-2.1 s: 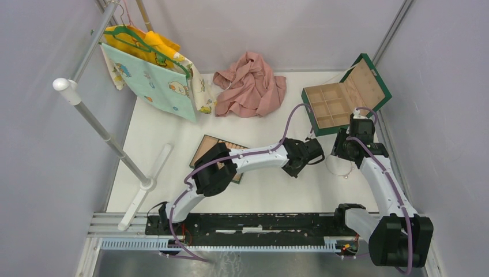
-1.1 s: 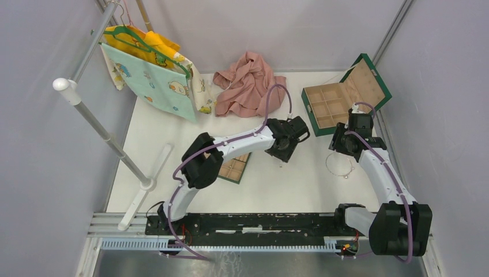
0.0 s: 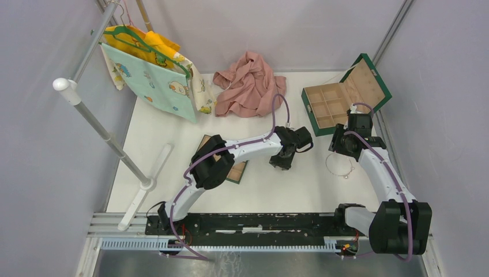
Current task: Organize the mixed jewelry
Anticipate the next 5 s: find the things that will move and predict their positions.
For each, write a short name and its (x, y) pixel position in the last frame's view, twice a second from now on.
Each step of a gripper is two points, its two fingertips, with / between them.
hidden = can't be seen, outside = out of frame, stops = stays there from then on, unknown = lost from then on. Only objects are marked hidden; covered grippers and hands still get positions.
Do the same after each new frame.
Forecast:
small earring: (280, 166) (280, 166) (280, 166) (280, 166) (280, 166) (280, 166) (280, 166) (277, 163) (259, 160) (231, 161) (231, 163)
robot's left gripper: (276, 166)/(282, 168) (276, 166)/(281, 168) (276, 165)/(280, 167) (277, 165)/(280, 166) (278, 164)/(281, 166) (278, 164)/(281, 166) (280, 164)/(281, 164) (275, 161)/(276, 161) (253, 153)/(253, 153) (226, 159)/(228, 160) (226, 155)/(233, 156)
robot's right gripper: (330, 147)/(339, 150) (330, 147)/(339, 150) (329, 147)/(339, 150) (329, 147)/(338, 150) (328, 147)/(337, 149) (328, 147)/(337, 150) (328, 145)/(337, 148) (328, 145)/(337, 147) (326, 141)/(335, 144) (324, 139)/(332, 142) (326, 135)/(336, 138)

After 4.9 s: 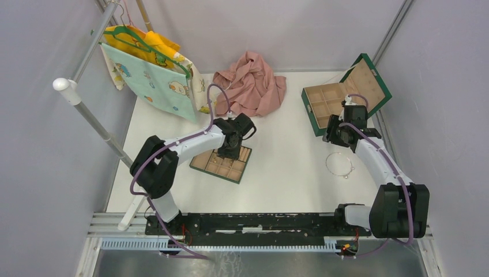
green jewelry box: (345, 96) (345, 96) (345, 96) (345, 96) (338, 105) (327, 119) (322, 128) (315, 128) (290, 116) stops
thin silver hoop necklace: (339, 165) (339, 165) (339, 165) (339, 165) (339, 165) (340, 166) (341, 172) (339, 170) (328, 152) stops
robot's left gripper: (224, 157)/(232, 158) (256, 128)/(265, 130) (254, 135)/(265, 137) (253, 138)/(264, 140) (251, 142)/(261, 145) (246, 144)/(257, 146) (248, 134)/(259, 135) stops
robot's right gripper: (324, 137)/(334, 140) (312, 105)/(324, 105) (304, 104)/(317, 103) (302, 102)/(312, 101) (302, 106)/(302, 106) (284, 147)/(286, 145) (309, 135)/(325, 133) (323, 163)/(329, 166) (303, 138)/(312, 136) (337, 141)/(351, 143) (342, 158)/(350, 159)

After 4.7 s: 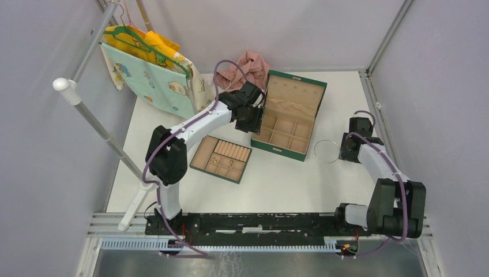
thin silver hoop necklace: (328, 152) (328, 152) (328, 152) (331, 140) (323, 128) (304, 113) (297, 98) (296, 91) (296, 96) stops
robot's left gripper: (249, 131)/(259, 133) (249, 132)/(259, 134) (250, 131)/(260, 133) (248, 126)/(259, 127) (247, 125)/(258, 125) (245, 120)/(256, 120) (239, 119)/(251, 119) stops
robot's right gripper: (344, 158)/(354, 160) (339, 155)/(347, 157) (340, 155)/(342, 155) (341, 145)/(344, 146) (342, 133)/(345, 135) (312, 123)/(314, 124) (306, 102)/(308, 103) (305, 100)/(306, 101) (307, 105)/(309, 106) (306, 107)/(308, 108) (303, 107)/(307, 109)

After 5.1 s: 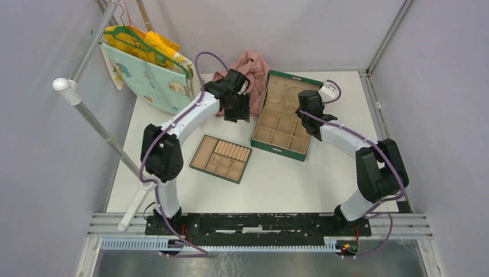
small earring: (231, 163) (231, 163) (231, 163) (231, 163) (231, 163) (231, 163) (231, 159) (233, 149) (239, 144) (276, 142) (294, 139)
beige compartment tray: (221, 159) (221, 159) (221, 159) (221, 159) (221, 159) (221, 159) (221, 156) (222, 145) (227, 140) (265, 137) (283, 133)
robot's left gripper: (237, 121)/(248, 121) (234, 120)/(247, 120) (211, 143)/(224, 143) (203, 152)/(214, 152) (206, 154)/(212, 154) (209, 154)/(212, 154) (211, 153)/(211, 153) (211, 142)/(211, 142) (216, 139)/(216, 139) (253, 133)/(253, 133) (277, 129)/(277, 129)
robot's right gripper: (302, 107)/(307, 109) (303, 98)/(321, 107) (313, 124)/(333, 129) (309, 130)/(328, 135) (306, 131)/(325, 135) (305, 132)/(324, 135) (305, 132)/(324, 136) (305, 132)/(323, 136) (309, 133)/(327, 138) (326, 133)/(346, 140) (330, 135)/(349, 143)

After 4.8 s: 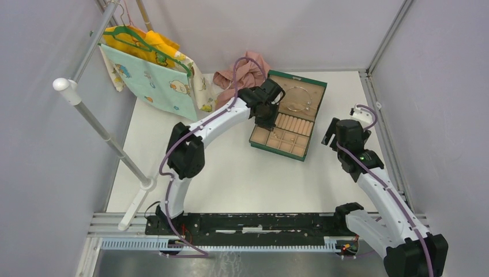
robot's left gripper: (272, 130)/(272, 130) (279, 127)/(279, 127) (275, 125)/(275, 125) (275, 126)/(275, 126) (275, 127)/(275, 127) (275, 127)/(275, 127) (274, 128)/(274, 128) (274, 128)/(274, 128) (274, 130)/(275, 130) (274, 120)/(282, 122) (246, 102)/(256, 103)
robot's right gripper: (329, 135)/(348, 142) (331, 136)/(350, 144) (331, 136)/(350, 143) (329, 136)/(347, 144) (328, 135)/(346, 142) (327, 135)/(346, 142) (327, 135)/(345, 142) (326, 135)/(345, 142) (326, 135)/(345, 142) (326, 113)/(345, 119) (321, 41)/(338, 47)

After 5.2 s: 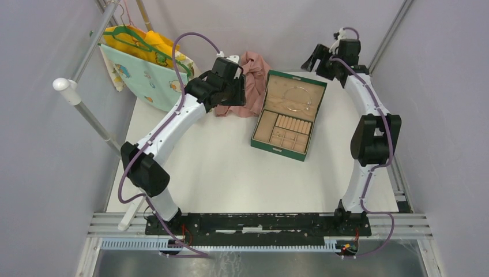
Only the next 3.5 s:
green jewelry box: (289, 116) (285, 128) (283, 132) stops
robot's left gripper: (235, 101)/(246, 101) (236, 95)/(247, 95) (244, 100)/(254, 100) (261, 126)/(270, 128) (260, 135)/(267, 137) (252, 95)/(267, 97) (197, 84)/(219, 80) (190, 84)/(213, 80)
robot's right gripper: (303, 66)/(316, 72) (289, 92)/(301, 95) (288, 114)/(302, 115) (290, 125)/(307, 124) (289, 141)/(306, 138) (311, 88)/(336, 88) (350, 79)/(379, 88) (343, 77)/(371, 86)

